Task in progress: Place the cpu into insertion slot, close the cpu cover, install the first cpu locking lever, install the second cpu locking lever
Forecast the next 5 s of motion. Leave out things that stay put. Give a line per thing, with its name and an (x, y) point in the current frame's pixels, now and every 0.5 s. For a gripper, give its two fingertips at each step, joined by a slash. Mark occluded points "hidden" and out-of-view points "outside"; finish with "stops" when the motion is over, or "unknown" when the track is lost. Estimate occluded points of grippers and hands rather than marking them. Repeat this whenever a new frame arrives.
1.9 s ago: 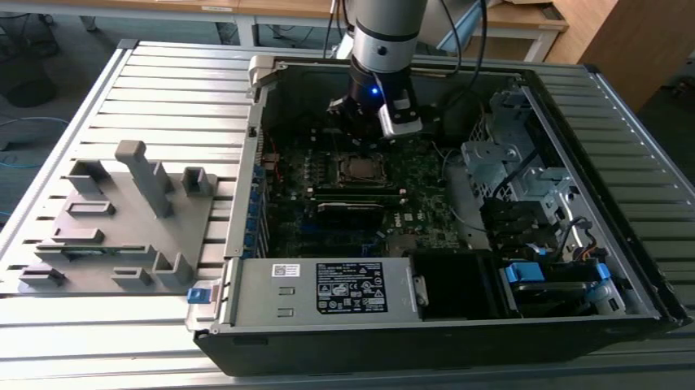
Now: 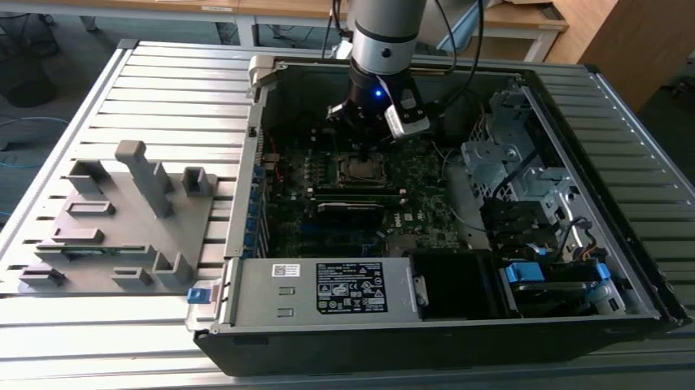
metal cpu locking lever: (372, 169) (372, 169) (370, 170) (368, 171) (367, 172) (365, 173) (364, 174) (363, 175) stops
gripper: (364, 159)/(364, 159) (364, 160)/(364, 160) (363, 160)/(363, 160) (359, 162)/(359, 162) (358, 162)/(358, 162) (355, 163)/(355, 163) (353, 165)/(353, 165) (351, 165)/(351, 165) stops

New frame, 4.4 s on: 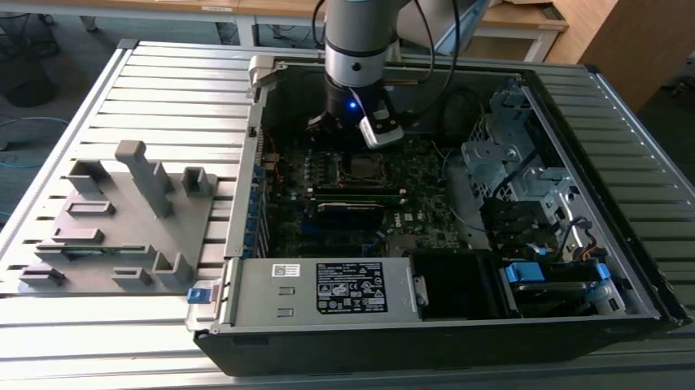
gripper: (349, 167)/(349, 167) (347, 168)/(347, 168) (347, 169)/(347, 169) (347, 169)/(347, 169) (347, 169)/(347, 169) (347, 168)/(347, 168) (348, 164)/(347, 164) (348, 163)/(348, 163) (352, 163)/(351, 163) (359, 163)/(359, 163) (365, 163)/(365, 163)

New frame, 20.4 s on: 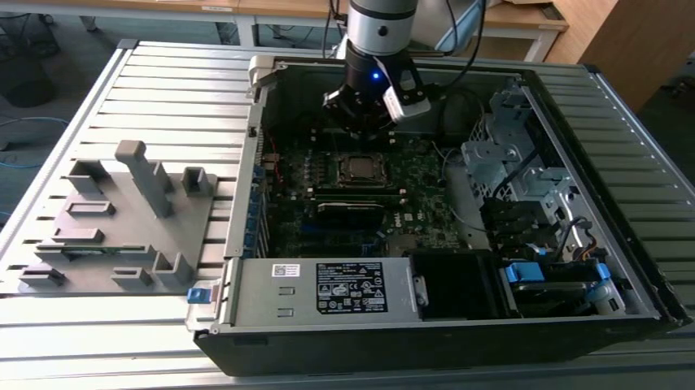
gripper: (364, 150)/(364, 150) (359, 150)/(359, 150) (357, 150)/(357, 150) (357, 148)/(357, 148) (357, 148)/(357, 148) (357, 147)/(357, 147) (357, 147)/(357, 147) (356, 147)/(356, 147) (350, 147)/(350, 147) stops

